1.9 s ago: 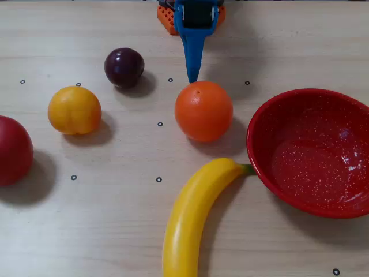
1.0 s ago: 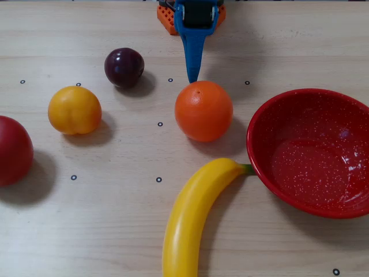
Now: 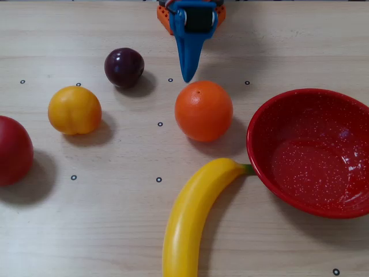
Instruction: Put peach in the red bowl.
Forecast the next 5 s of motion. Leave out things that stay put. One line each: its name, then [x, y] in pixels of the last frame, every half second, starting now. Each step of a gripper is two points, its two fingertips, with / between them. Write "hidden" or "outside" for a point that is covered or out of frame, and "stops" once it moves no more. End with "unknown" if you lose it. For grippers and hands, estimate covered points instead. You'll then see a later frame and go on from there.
blue gripper: [186, 81]/[188, 81] [168, 55]/[170, 56] [143, 46]/[144, 47] [117, 41]/[119, 42] [92, 51]/[91, 52] [72, 61]/[69, 65] [72, 67]/[68, 89] [74, 68]/[73, 104] [73, 71]/[76, 111] [73, 77]/[78, 119] [73, 83]/[83, 125]

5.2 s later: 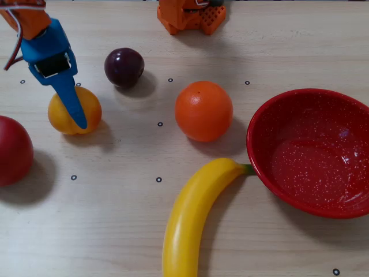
yellow peach: [75, 110] [75, 110] [75, 110] [75, 109] [74, 109] [78, 109] [79, 109] [78, 107] [65, 102] [65, 83] [88, 57]
blue gripper: [74, 86]/[84, 128] [72, 91]/[82, 134] [72, 94]/[81, 138] [74, 96]/[83, 138] [76, 98]/[86, 138] [77, 99]/[86, 138] [78, 99]/[88, 137] [76, 98]/[86, 135] [65, 92]/[72, 130] [63, 75]/[73, 114] [77, 56]/[99, 87]

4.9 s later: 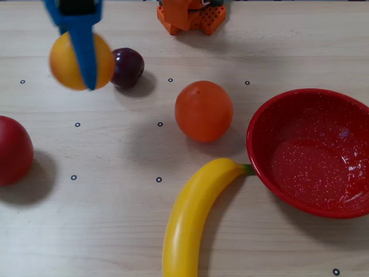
yellow peach: [82, 60] [111, 44] [192, 63] [318, 63] [329, 107] [323, 132] [325, 142] [339, 173] [327, 153] [316, 134] [333, 146]
blue gripper: [73, 58]/[92, 90] [97, 48]/[125, 73] [160, 68]/[224, 83] [284, 89]/[366, 70] [298, 122]/[368, 119] [293, 143]/[361, 146] [294, 145]/[363, 142] [297, 143]/[362, 135] [289, 130]/[327, 125] [280, 117]/[292, 115] [245, 76]/[251, 73]

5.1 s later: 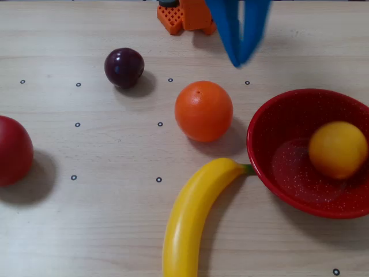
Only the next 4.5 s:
yellow peach: [338, 150] [326, 148] [337, 154] [337, 154] [338, 154] [338, 153] [334, 152] stops
blue gripper: [237, 66]/[242, 63] [191, 21]/[193, 21] [185, 22]/[187, 22] [183, 46]/[185, 46] [181, 70]/[182, 70] [181, 85]/[183, 85] stops

